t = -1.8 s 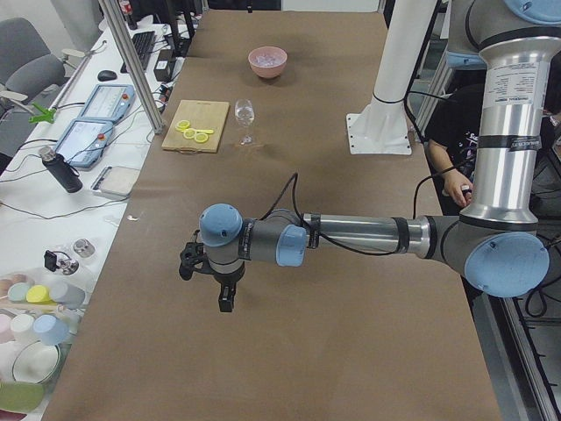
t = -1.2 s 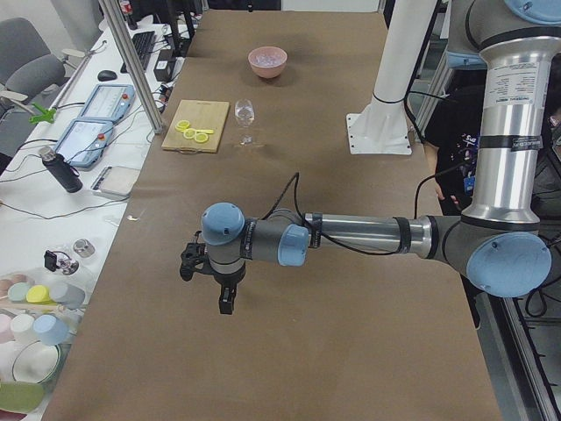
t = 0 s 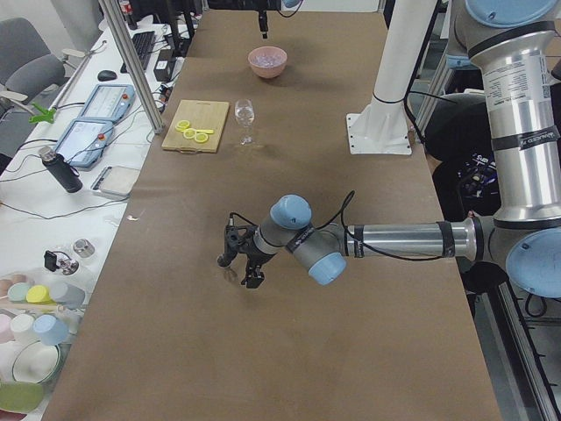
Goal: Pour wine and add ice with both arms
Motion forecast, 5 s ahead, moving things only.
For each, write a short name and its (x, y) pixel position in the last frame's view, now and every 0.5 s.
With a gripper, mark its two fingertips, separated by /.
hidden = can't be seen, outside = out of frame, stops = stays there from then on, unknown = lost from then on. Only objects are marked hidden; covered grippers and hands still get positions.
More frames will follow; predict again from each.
robot's left gripper: (243, 286)/(242, 257) (239, 275)/(238, 247) (235, 275)/(236, 248) (238, 280)/(240, 254) (235, 281)/(237, 256) (231, 282)/(232, 258) (230, 284)/(230, 260) (228, 285)/(228, 261) (231, 282)/(231, 259) (229, 282)/(229, 260) (227, 277)/(227, 256)
robot's right gripper: (265, 40)/(266, 32) (273, 49)/(273, 43) (274, 55)/(274, 49) (274, 59)/(274, 54) (275, 62)/(276, 57) (277, 63)/(277, 58) (278, 64)/(278, 59) (279, 64)/(279, 60) (277, 66)/(277, 64) (275, 68)/(275, 66) (272, 64)/(272, 62)

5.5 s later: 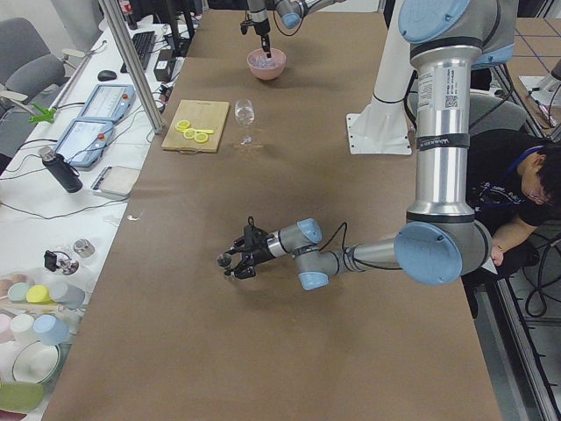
steel jigger: (226, 268) (226, 268) (226, 268) (226, 268) (226, 268) (226, 268) (226, 268) (224, 265) (221, 260) (217, 242) (213, 218)
robot's left gripper: (226, 274)/(226, 257) (226, 276)/(226, 259) (226, 276)/(226, 264) (226, 275)/(226, 264) (225, 275)/(225, 265) (225, 276)/(225, 266) (224, 275)/(224, 268) (223, 272)/(223, 266) (221, 266)/(221, 261) (216, 254)/(216, 248) (211, 227)/(212, 222)
robot's right gripper: (269, 59)/(269, 59) (267, 57)/(267, 57) (262, 59)/(262, 56) (259, 61)/(259, 55) (255, 66)/(256, 59) (255, 66)/(256, 60) (258, 66)/(259, 60) (261, 66)/(262, 61) (262, 67)/(263, 64) (263, 68)/(263, 65) (261, 60)/(262, 58)

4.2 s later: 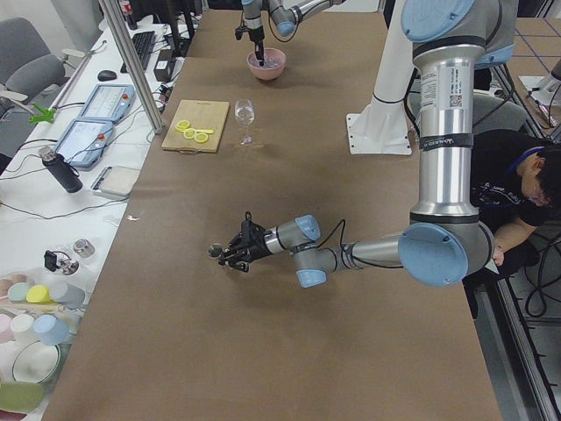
steel jigger: (220, 259) (216, 235) (212, 211) (206, 191) (205, 173) (215, 154) (224, 135) (234, 128) (244, 123) (246, 119) (248, 115)
clear ice cube: (261, 64) (260, 59) (259, 54) (257, 49) (253, 46) (252, 45) (250, 45) stops
robot's left gripper: (220, 264)/(220, 258) (214, 247)/(215, 242) (209, 216)/(210, 212) (200, 190)/(201, 186) (198, 185)/(199, 181) (202, 160)/(203, 157) (222, 140)/(223, 138) (233, 133)/(234, 131) (241, 126)/(242, 125) (245, 121)/(246, 120) (246, 118)/(247, 117)
robot's right gripper: (262, 68)/(263, 65) (262, 67)/(263, 65) (260, 57)/(261, 55) (256, 50)/(257, 48) (253, 49)/(254, 46) (252, 48)/(253, 45) (250, 47)/(251, 44) stops

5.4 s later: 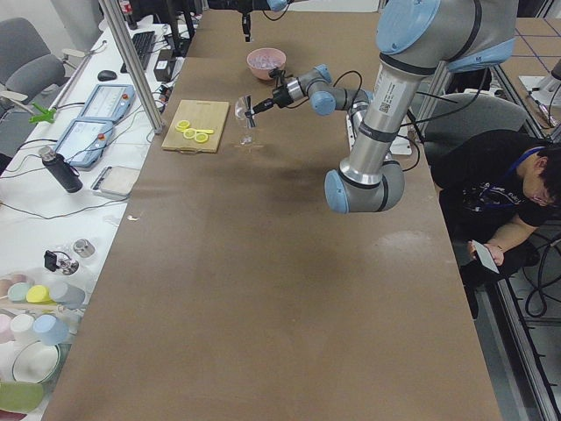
steel jigger: (249, 112) (249, 111) (248, 109) (247, 109) (245, 109) (243, 109) (243, 109) (242, 110) (242, 109) (243, 106) (236, 110)

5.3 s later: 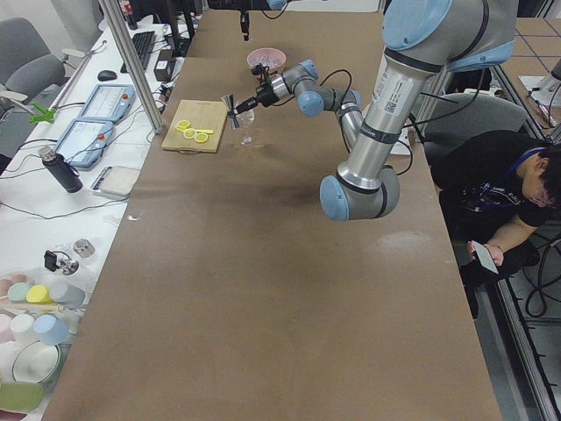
steel jigger: (231, 112) (221, 123) (205, 166) (195, 204) (192, 233) (194, 251) (200, 261) (206, 265) (212, 265) (217, 265) (218, 265)
clear ice cube: (246, 40) (245, 41) (247, 58) (244, 77) (237, 96) (237, 107) (243, 113) stops
robot's left gripper: (231, 116)/(232, 115) (213, 138)/(215, 136) (199, 182)/(201, 178) (191, 215)/(192, 210) (189, 250)/(191, 245) (196, 275)/(197, 269) (199, 274)/(200, 268) (204, 271)/(205, 265) (213, 270)/(214, 264) (217, 270)/(218, 264) (218, 270)/(219, 264)
robot's right gripper: (246, 43)/(247, 40) (244, 46)/(245, 43) (247, 63)/(249, 60) (242, 87)/(245, 83) (233, 106)/(236, 103) (232, 108)/(235, 105) (232, 105)/(237, 100) (228, 98)/(236, 89) (226, 76)/(232, 68) (230, 51)/(234, 44) (238, 30)/(240, 23)

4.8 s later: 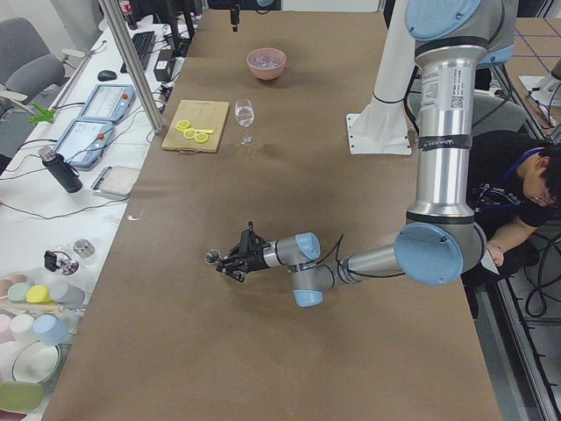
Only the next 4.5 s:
robot's left gripper: (218, 270)/(219, 264) (218, 270)/(219, 265) (218, 271)/(219, 265) (218, 275)/(222, 259) (221, 277)/(226, 254) (229, 277)/(233, 253) (230, 275)/(235, 251) (222, 270)/(226, 245) (215, 271)/(220, 245) (197, 282)/(204, 256)
robot's right gripper: (235, 35)/(237, 28) (250, 24)/(250, 16) (259, 19)/(259, 12) (259, 18)/(258, 11) (258, 17)/(258, 9) (258, 15)/(258, 7) (257, 13)/(257, 6) (256, 11)/(256, 4) stops

